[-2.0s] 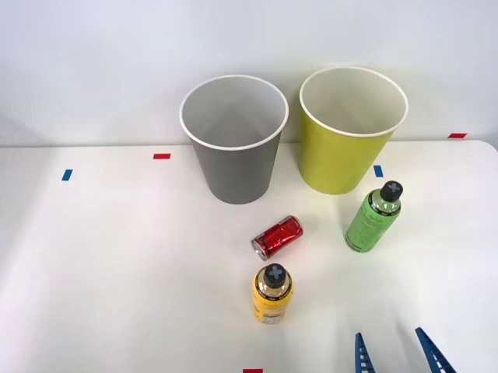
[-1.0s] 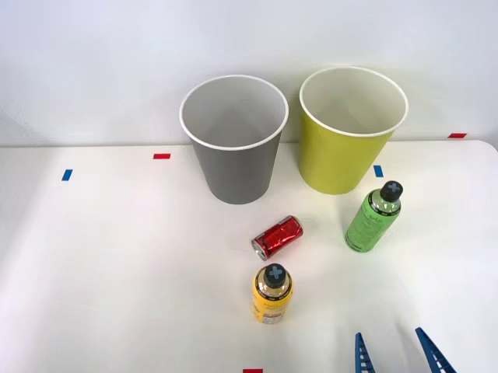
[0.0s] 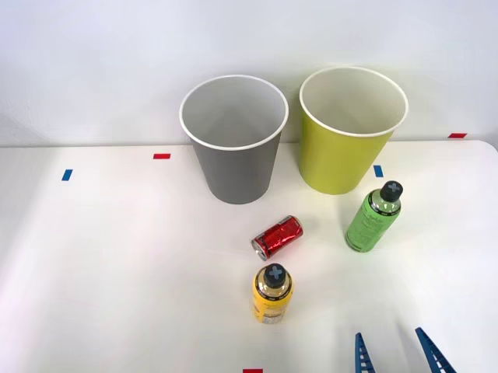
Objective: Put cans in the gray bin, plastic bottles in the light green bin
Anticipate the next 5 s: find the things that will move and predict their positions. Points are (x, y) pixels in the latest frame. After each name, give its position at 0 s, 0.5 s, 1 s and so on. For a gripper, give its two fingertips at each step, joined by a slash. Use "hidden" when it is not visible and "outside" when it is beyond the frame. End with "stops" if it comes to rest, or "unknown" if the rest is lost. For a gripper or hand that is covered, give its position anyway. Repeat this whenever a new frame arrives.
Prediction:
green plastic bottle with black cap: (374, 218) (374, 218) (374, 218) (374, 218) (374, 218) (374, 218) (376, 218) (380, 219) (383, 227) (390, 204) (401, 137)
robot's right gripper: (362, 337)/(417, 332) (359, 341)/(413, 336) (358, 295)/(412, 290) (368, 248)/(423, 250) (359, 220)/(412, 223) (356, 196)/(408, 199) (353, 198)/(405, 200) (371, 199)/(388, 200) (375, 207)/(385, 207) (385, 179)/(397, 179) (401, 89)/(413, 90)

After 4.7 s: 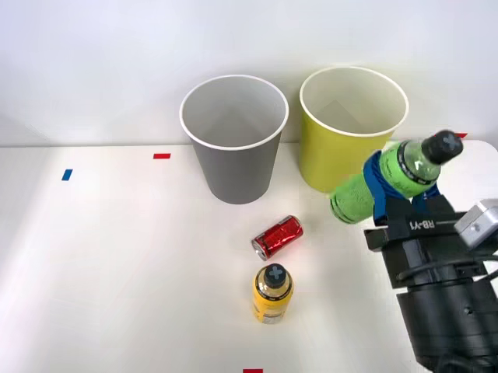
green plastic bottle with black cap: (394, 178) (407, 101) (397, 65) (385, 34) (372, 36) (336, 95) (334, 115) (341, 125) (348, 135) stops
robot's right gripper: (386, 143)/(399, 143) (402, 69)/(415, 70) (394, 6)/(405, 8) (387, 4)/(398, 5) (364, 8)/(391, 10) (347, 3)/(403, 11) outside/(406, 8) (369, 34)/(428, 41) (398, 110)/(458, 119) (399, 182)/(460, 189) (391, 225)/(455, 223)

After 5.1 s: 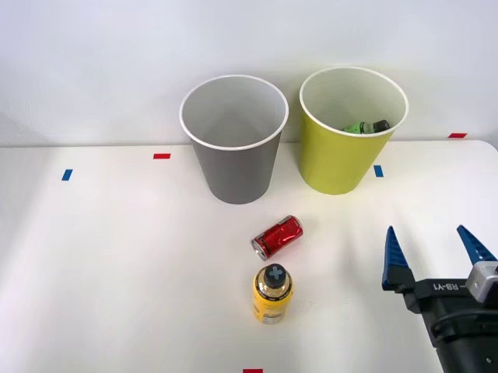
robot's right gripper: (394, 230)/(458, 229) (406, 249)/(474, 251) (410, 269)/(477, 277) (396, 290)/(456, 299) (366, 315)/(427, 312) (365, 322)/(427, 323) (368, 322)/(430, 324) stops

